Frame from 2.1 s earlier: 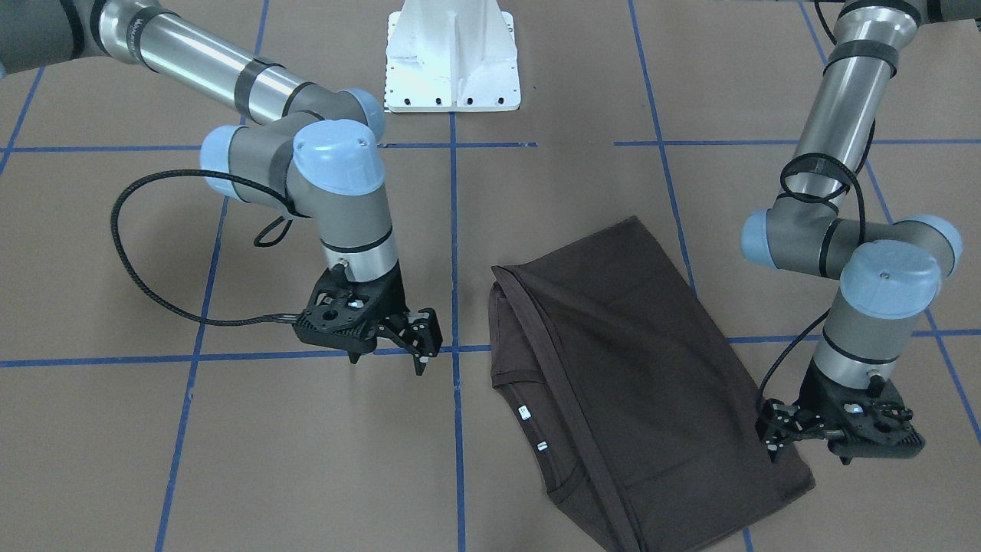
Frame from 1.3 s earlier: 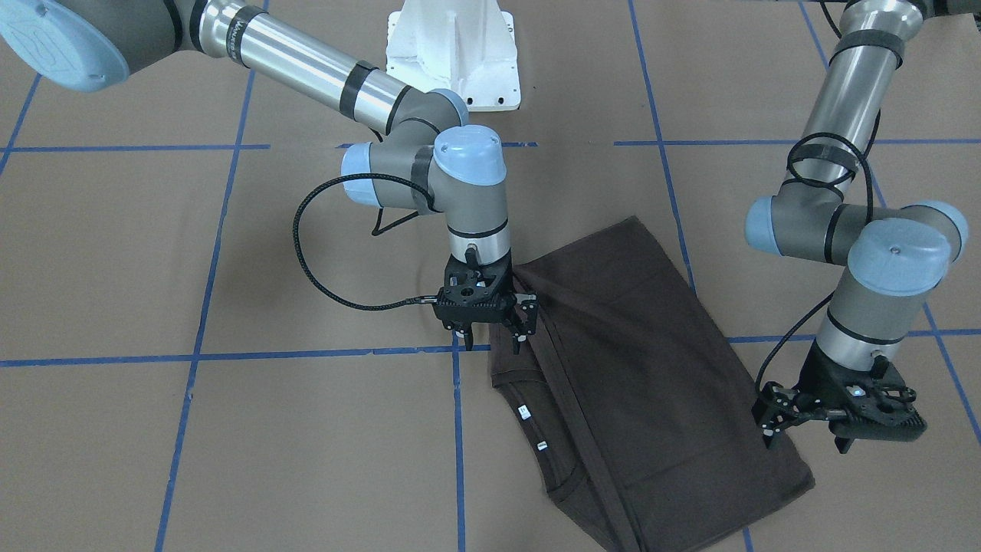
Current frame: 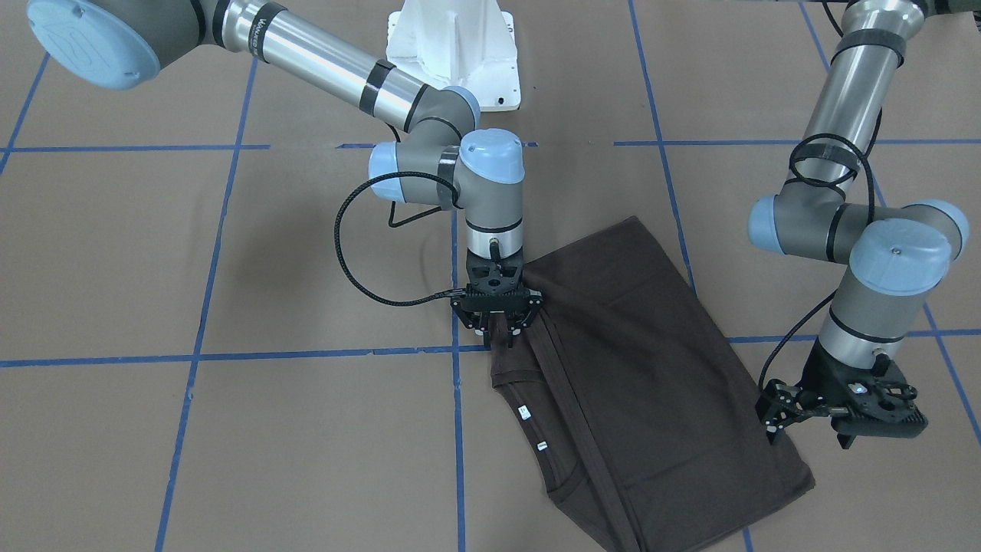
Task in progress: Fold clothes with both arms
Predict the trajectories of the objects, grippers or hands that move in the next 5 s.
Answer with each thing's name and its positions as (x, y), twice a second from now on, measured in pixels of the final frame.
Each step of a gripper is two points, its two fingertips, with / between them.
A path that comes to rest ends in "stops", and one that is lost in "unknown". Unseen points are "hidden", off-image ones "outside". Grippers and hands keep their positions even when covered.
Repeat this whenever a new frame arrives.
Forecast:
dark brown T-shirt: (639, 391) (639, 391) (638, 391) (606, 380) (554, 349) (491, 308) (454, 284) stops
robot's left gripper: (837, 444)/(771, 440) (836, 444)/(770, 440) (836, 444)/(770, 440) (830, 444)/(764, 439) (819, 440)/(754, 434) (814, 439)/(749, 431) (810, 437)/(745, 429) stops
robot's right gripper: (511, 344)/(487, 344) (503, 346)/(489, 347) (498, 347)/(497, 348) (491, 335)/(490, 335) (421, 270)/(420, 270) (359, 209)/(358, 209) (368, 190)/(350, 193) (402, 164)/(357, 176) (395, 164)/(373, 171) (395, 159)/(381, 164) (396, 157)/(382, 162)

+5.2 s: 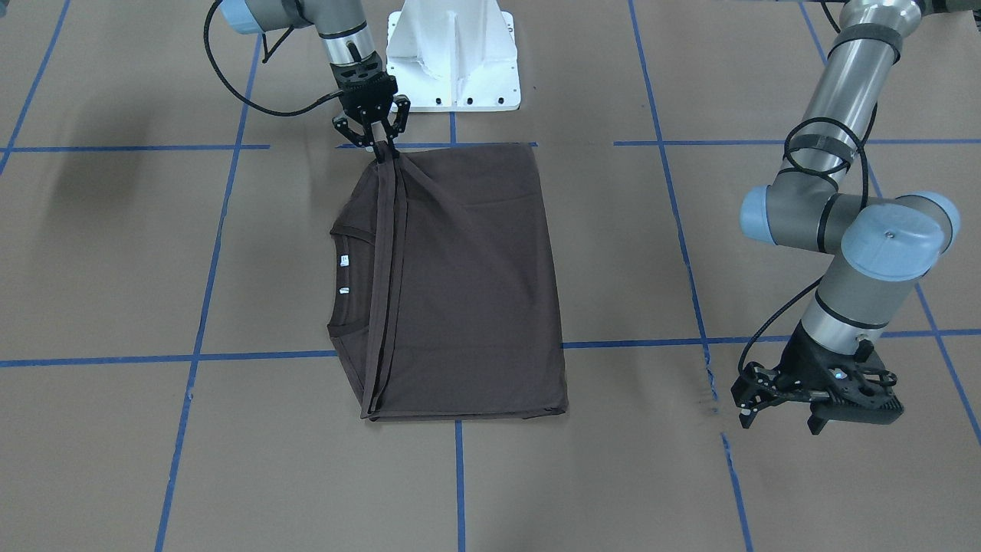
robot's right gripper: (395, 157)/(381, 162) (395, 157)/(381, 162) (394, 158)/(379, 163) (408, 153)/(390, 159) (407, 156)/(389, 162) (401, 158)/(383, 163) (392, 159)/(385, 162) (387, 159)/(387, 159) (358, 157)/(358, 157) (367, 148)/(350, 151) (403, 139)/(356, 151)

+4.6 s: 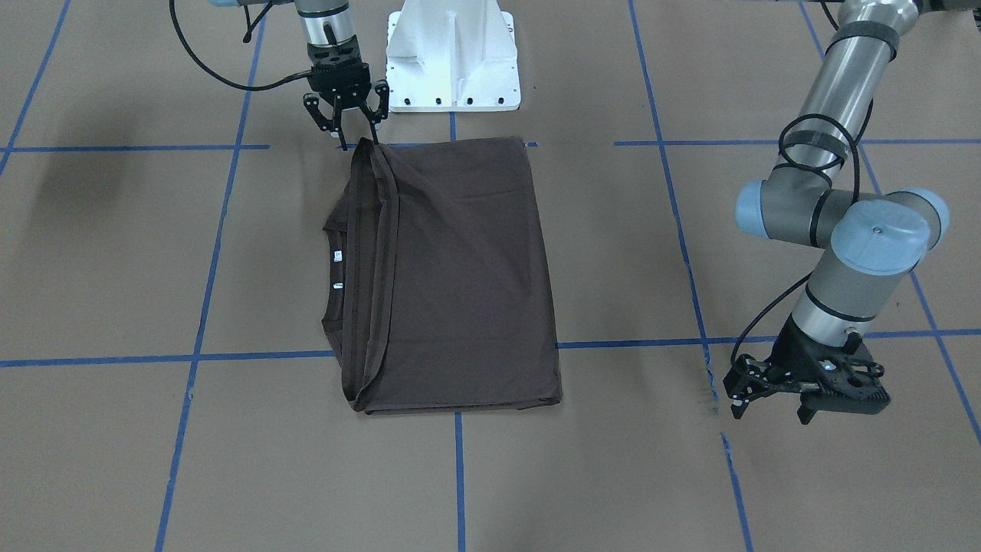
robot's left gripper: (796, 420)/(735, 414) (796, 420)/(734, 414) (794, 419)/(733, 413) (792, 418)/(732, 412) (794, 415)/(734, 409) (792, 414)/(731, 408) (790, 414)/(730, 408) (762, 393)/(704, 386) (652, 263)/(607, 254) (567, 174)/(539, 174) (529, 153)/(511, 156)
robot's right gripper: (375, 144)/(349, 150) (404, 143)/(363, 153) (388, 154)/(378, 157) (383, 155)/(372, 158) (375, 157)/(374, 157) (353, 156)/(352, 156) (352, 147)/(343, 148) (381, 123)/(340, 129) (398, 104)/(352, 118) (390, 117)/(345, 130) (388, 121)/(342, 134)

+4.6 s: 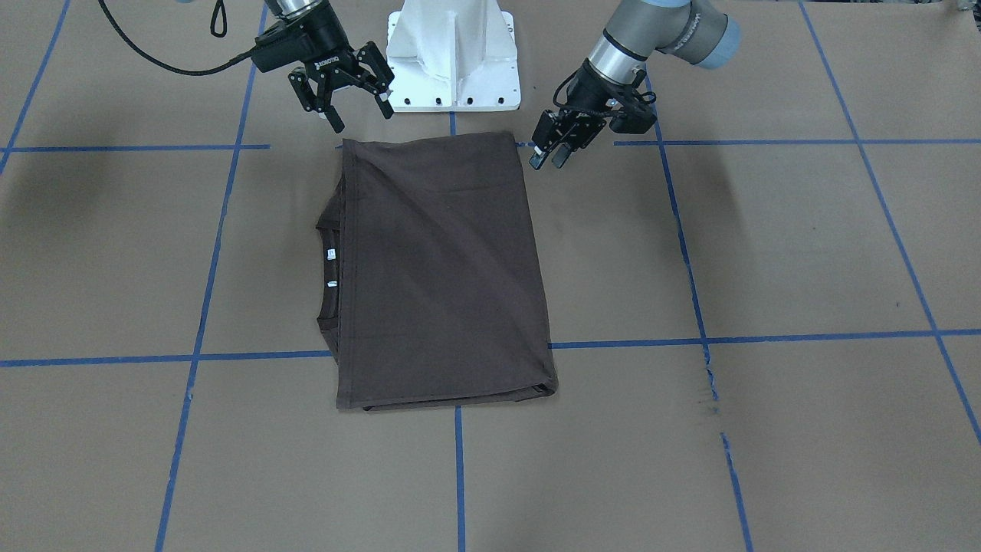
robot's left gripper: (556, 166)/(531, 168) (525, 151)/(506, 154) (520, 145)/(500, 148) (513, 142)/(494, 144) (504, 144)/(496, 144) (502, 144)/(498, 145) stops
robot's right gripper: (389, 119)/(344, 132) (388, 121)/(342, 134) (387, 121)/(342, 134) (386, 122)/(341, 134) (386, 123)/(341, 135) (385, 127)/(340, 138) (388, 146)/(349, 145) (383, 164)/(345, 157) (381, 168)/(345, 160) stops

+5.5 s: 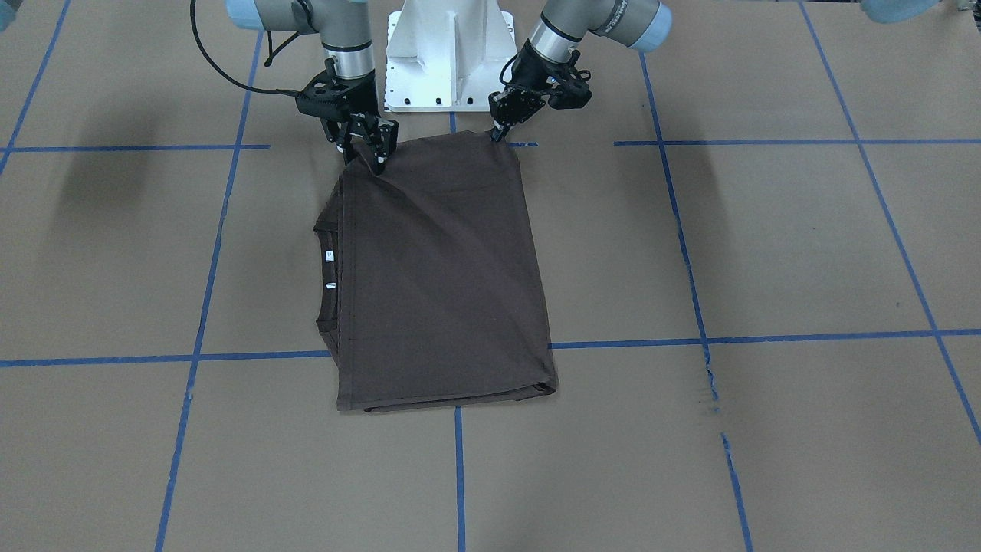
dark brown T-shirt: (437, 274) (442, 253) (447, 231) (451, 215) (455, 225) (458, 235) (461, 245) (460, 251) stops
robot's left gripper: (495, 142)/(494, 142) (495, 141)/(494, 142) (490, 118)/(489, 118) (500, 44)/(499, 43) (516, 51)/(515, 51) (525, 130)/(524, 130) (556, 217)/(554, 217) (566, 280)/(564, 281) (575, 288)/(558, 290) (611, 284)/(559, 283) (614, 284)/(562, 283)
robot's right gripper: (379, 173)/(351, 165) (372, 171)/(368, 170) (376, 163)/(373, 163) (369, 99)/(365, 98) (383, 94)/(380, 93) (400, 159)/(396, 158) (414, 235)/(411, 233) (414, 267)/(410, 266) (421, 270)/(408, 265) (465, 249)/(414, 241) (465, 245)/(413, 243)

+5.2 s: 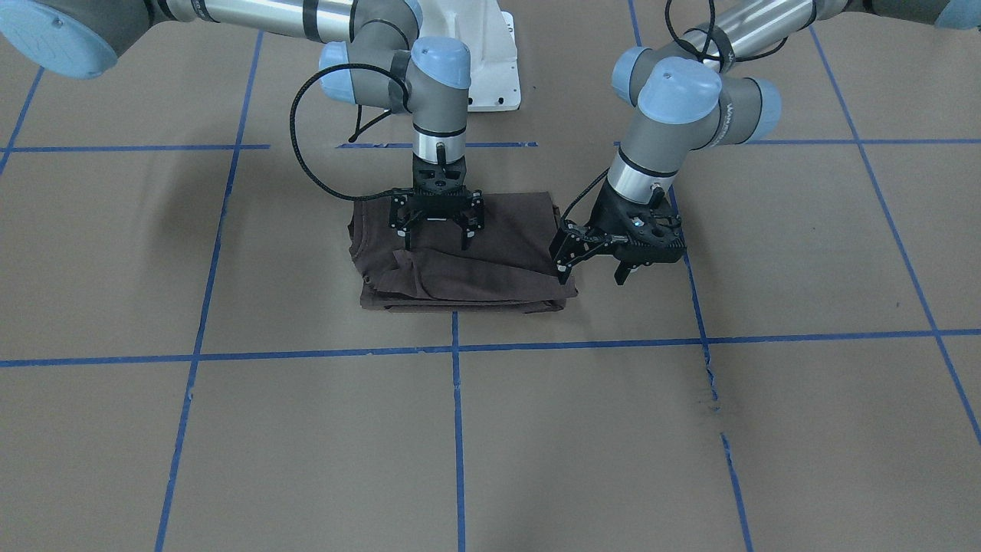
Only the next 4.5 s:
dark brown T-shirt: (460, 253) (460, 253) (461, 258) (463, 264) (464, 268) (466, 271) (473, 283) (480, 295) (485, 304) (486, 308)
robot's left gripper: (614, 284)/(562, 283) (615, 284)/(562, 283) (615, 281)/(562, 279) (614, 278)/(561, 276) (586, 265)/(535, 263) (561, 258)/(512, 256) (569, 274)/(519, 274) (581, 319)/(529, 325) (615, 362)/(561, 370) (624, 367)/(568, 370)
robot's right gripper: (461, 248)/(410, 247) (445, 269)/(394, 269) (423, 322)/(366, 319) (397, 366)/(335, 364) (409, 362)/(347, 364) (409, 361)/(347, 363) (408, 361)/(346, 363) (400, 356)/(338, 358) (416, 331)/(355, 335) (455, 297)/(397, 302)

